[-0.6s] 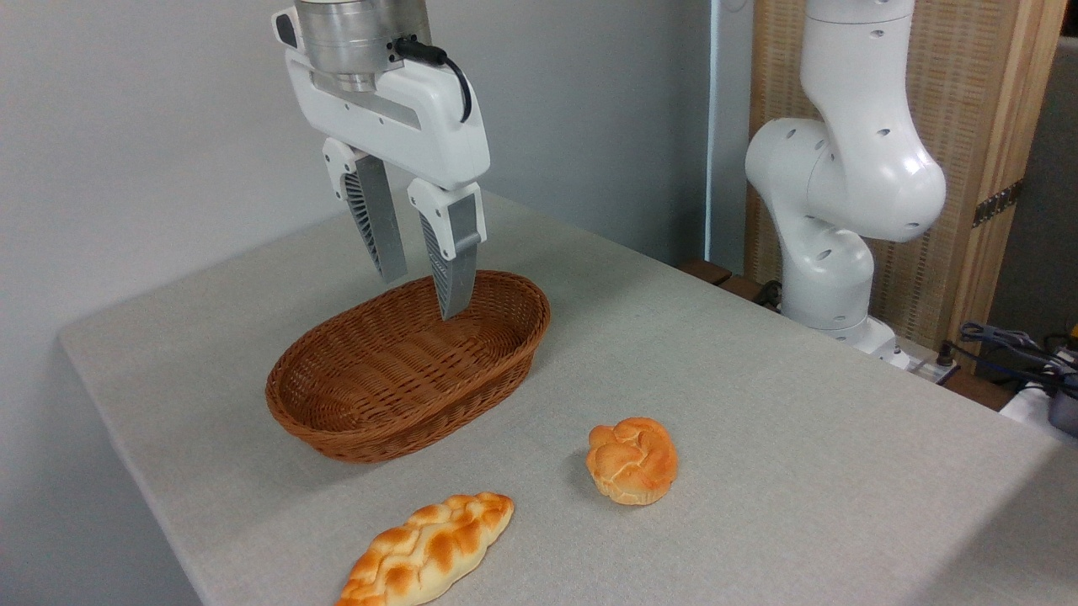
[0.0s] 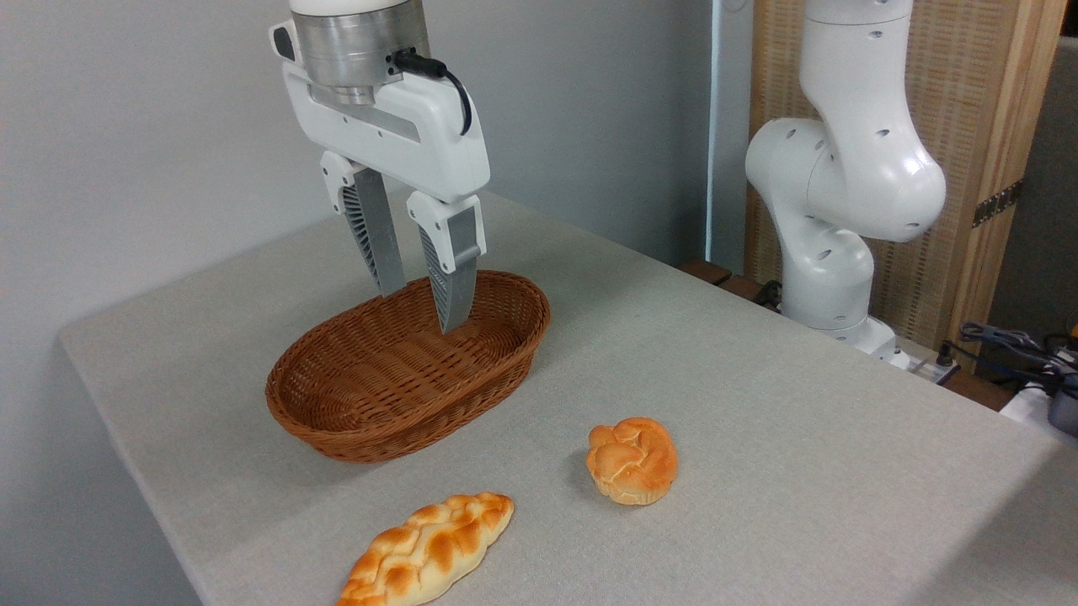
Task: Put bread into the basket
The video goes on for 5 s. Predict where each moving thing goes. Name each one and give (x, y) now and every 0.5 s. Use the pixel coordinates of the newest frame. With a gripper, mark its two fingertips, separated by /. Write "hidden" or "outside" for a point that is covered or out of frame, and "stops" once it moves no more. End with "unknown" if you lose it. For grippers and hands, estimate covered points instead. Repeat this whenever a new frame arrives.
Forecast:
robot gripper: (392, 293)/(455, 328) (385, 348)/(442, 390) (377, 404)/(429, 452) (386, 448)/(435, 503) (398, 482)/(443, 541) (404, 515)/(446, 576) (414, 530)/(453, 587) (414, 530)/(453, 587) (419, 539)/(448, 579) (419, 540)/(445, 576) (416, 535)/(440, 569)

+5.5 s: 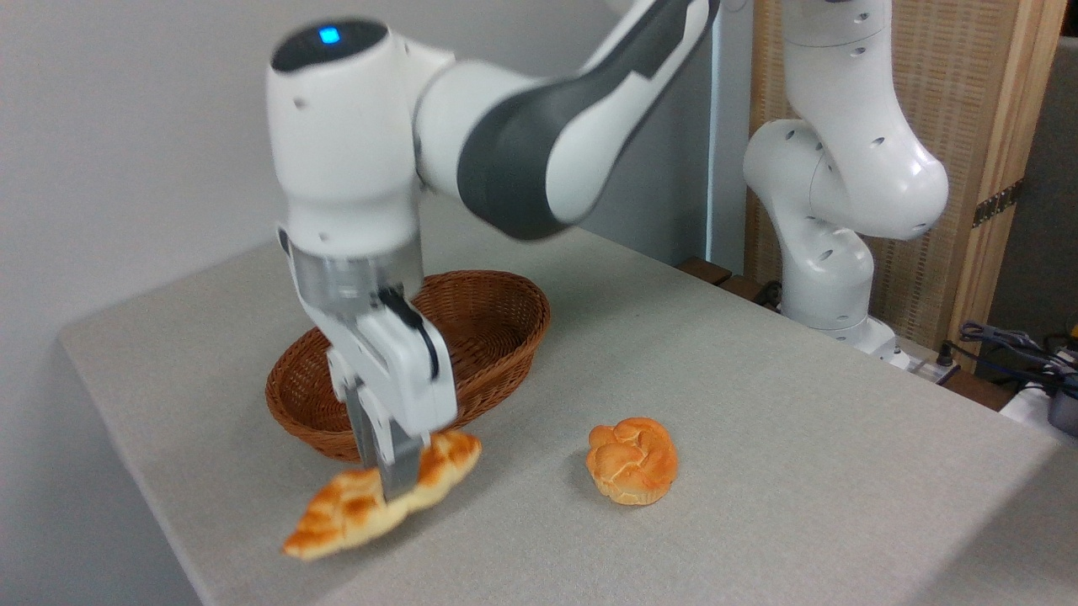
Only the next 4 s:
long braided bread: (381, 495) (386, 394) (391, 293) (406, 327) (404, 338) (414, 365) (421, 385) stops
robot gripper: (377, 468)/(399, 498) (381, 371)/(400, 398) (384, 274)/(401, 298) (398, 308)/(414, 332) (398, 323)/(414, 348) (391, 316)/(415, 350) (384, 309)/(414, 351) (372, 300)/(405, 343) (359, 283)/(394, 327)

